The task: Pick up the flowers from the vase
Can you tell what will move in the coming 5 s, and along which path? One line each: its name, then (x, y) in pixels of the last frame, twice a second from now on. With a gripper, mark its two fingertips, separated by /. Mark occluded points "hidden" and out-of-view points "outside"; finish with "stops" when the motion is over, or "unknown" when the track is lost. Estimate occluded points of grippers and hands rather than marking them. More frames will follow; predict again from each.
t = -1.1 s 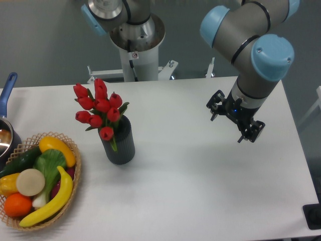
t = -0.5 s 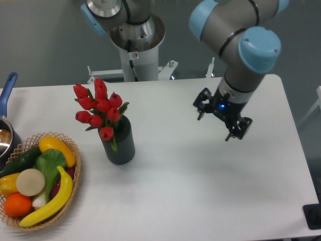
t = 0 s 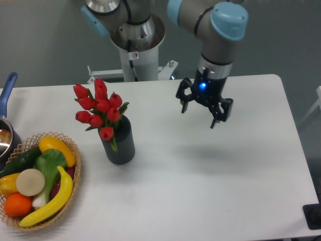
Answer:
bunch of red tulips: (101, 110) (101, 110) (101, 110) (101, 110) (101, 110) (101, 111) (99, 114) (98, 109) (99, 104) (107, 97) (117, 89)
dark grey ribbed vase: (117, 140) (117, 140) (117, 140) (117, 140) (117, 140) (117, 140) (117, 139) (115, 136) (114, 134) stops
gripper: (210, 126)/(184, 112) (184, 120)/(158, 106) (149, 122)/(126, 105) (133, 118)/(111, 99) (129, 121)/(107, 101) (125, 126)/(103, 106) (111, 122)/(106, 117) (108, 115)/(108, 115) (108, 108)/(108, 108) (115, 101)/(115, 101) (121, 94)/(121, 94)

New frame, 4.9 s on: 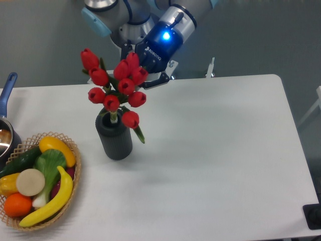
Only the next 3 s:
bunch of red tulips: (116, 90) (125, 83) (152, 86) (181, 100) (197, 119) (203, 129) (207, 134)
gripper: (121, 95)/(121, 95) (126, 87)/(126, 87) (151, 90)/(151, 90) (187, 102)/(185, 102) (209, 115)/(208, 114) (212, 119)/(211, 118) (216, 125)/(215, 124)

